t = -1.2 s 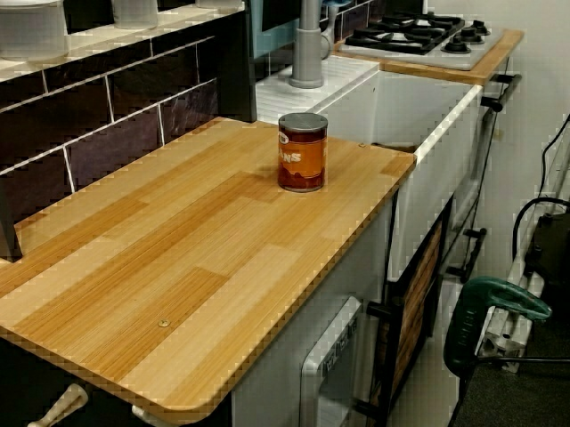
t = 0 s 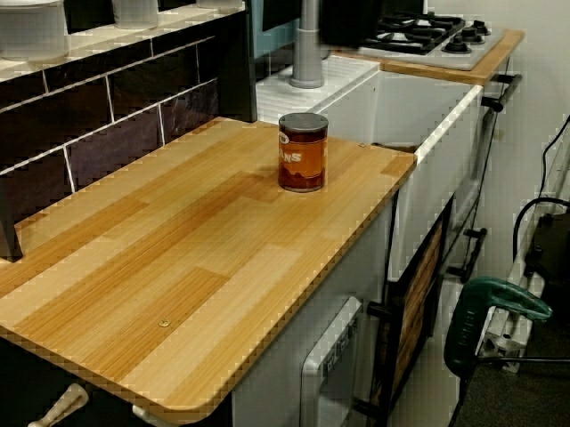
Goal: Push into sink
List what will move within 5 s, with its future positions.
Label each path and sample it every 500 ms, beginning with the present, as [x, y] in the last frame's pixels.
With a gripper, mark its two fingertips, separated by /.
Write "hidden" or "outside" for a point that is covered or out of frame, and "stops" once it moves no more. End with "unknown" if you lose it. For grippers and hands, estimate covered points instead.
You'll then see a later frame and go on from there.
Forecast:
orange beans can: [303, 152] [303, 152] [303, 152] [303, 152] [303, 152] [305, 150] [314, 138] [324, 126] stops
black robot gripper: [341, 45]/[360, 38] [166, 137]/[194, 126] [205, 157]/[231, 145] [232, 165]/[257, 154] [252, 165]/[276, 155] [273, 160]/[295, 152] [297, 139]/[318, 131] [320, 117]/[340, 110] [311, 118]/[330, 110] [292, 124]/[313, 115] [290, 121]/[311, 112]

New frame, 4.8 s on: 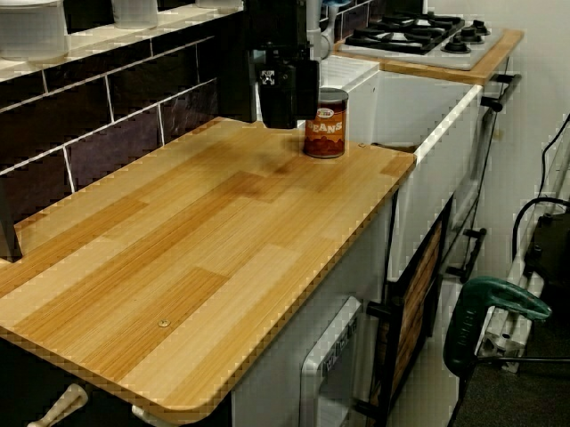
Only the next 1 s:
black robot gripper: [281, 127]/[302, 118] [304, 112]/[324, 104] [326, 97]/[346, 89]

